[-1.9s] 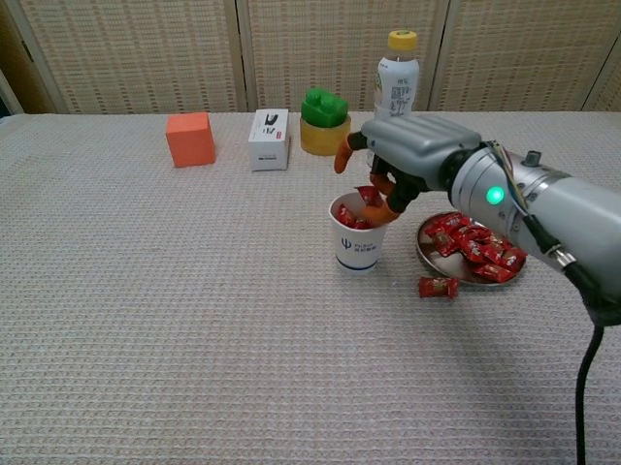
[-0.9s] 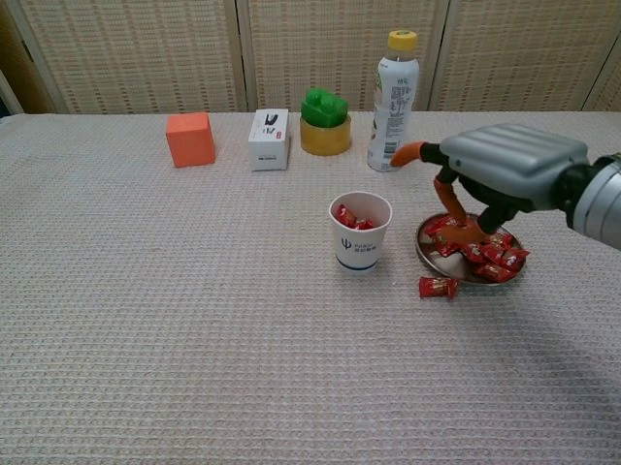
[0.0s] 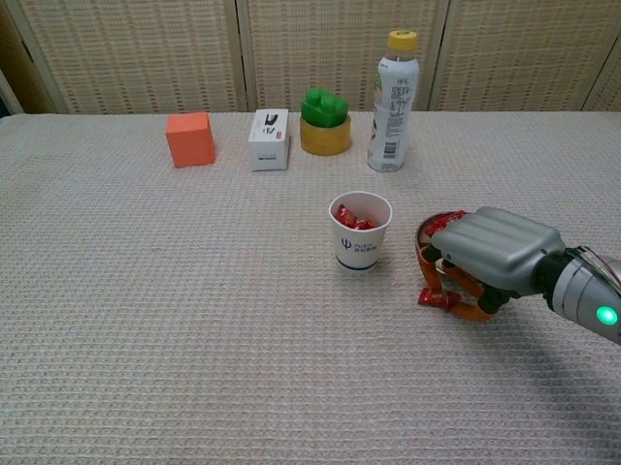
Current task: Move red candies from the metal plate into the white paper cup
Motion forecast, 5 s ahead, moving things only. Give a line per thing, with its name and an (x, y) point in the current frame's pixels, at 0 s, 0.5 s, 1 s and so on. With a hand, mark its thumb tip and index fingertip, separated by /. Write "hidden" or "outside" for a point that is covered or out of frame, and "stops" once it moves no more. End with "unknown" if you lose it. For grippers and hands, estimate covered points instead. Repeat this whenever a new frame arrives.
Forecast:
red wrapped candy: (439, 298) (441, 299) (443, 282) (413, 225) (371, 200) (361, 217) stops
five-fingered robot hand: (452, 308)/(437, 294) (456, 307)/(449, 294) (459, 292)/(452, 276) (429, 239)/(421, 219) (384, 207)/(373, 182) (375, 210)/(351, 169) (441, 218)/(412, 168) (456, 247)/(434, 210) (452, 255)/(435, 228) (449, 262)/(436, 237) (446, 252)/(436, 228)

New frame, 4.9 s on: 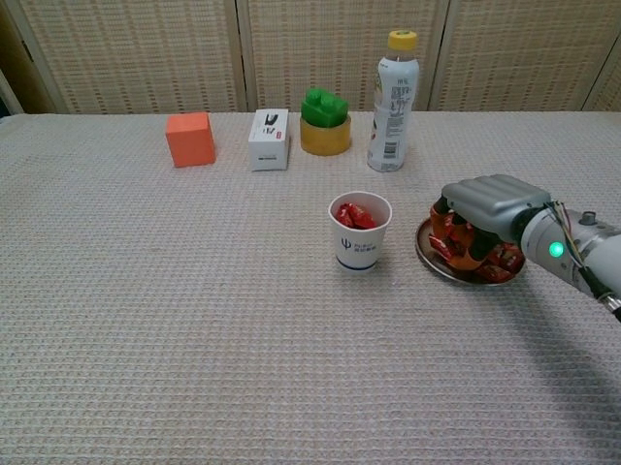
red wrapped candy: (441, 248) (422, 198) (353, 198) (347, 207) (343, 213) stops
red wrapped candy: hidden (468, 251) (468, 251) (468, 251) (468, 251) (466, 251) (455, 252) (442, 251) stops
red wrapped candy: (494, 273) (494, 273) (494, 273) (494, 273) (494, 273) (491, 273) (475, 271) (468, 270) (476, 269) stops
five-fingered robot hand: (450, 262)/(440, 237) (430, 213)/(421, 189) (364, 210)/(353, 187) (397, 202)/(375, 159) (446, 211)/(416, 160) (488, 255)/(461, 218) (485, 268)/(460, 237) (478, 266)/(470, 254) (486, 265)/(485, 257) (474, 248)/(479, 239) (441, 222)/(445, 213)

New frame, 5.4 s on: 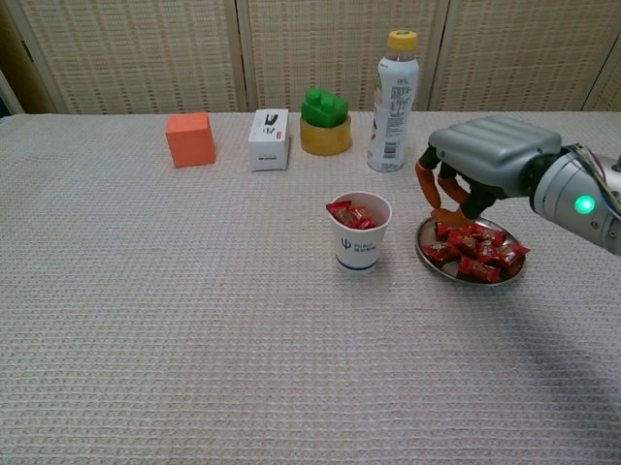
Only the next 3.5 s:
red wrapped candy: (441, 251) (441, 251) (444, 255) (434, 237) (391, 209) (364, 203) (374, 210) (376, 212)
five-fingered robot hand: (433, 213)/(436, 205) (460, 251)/(433, 220) (453, 261)/(437, 237) (436, 247)/(427, 229) (392, 220)/(385, 201) (361, 215)/(341, 176) (386, 201)/(355, 125) outside

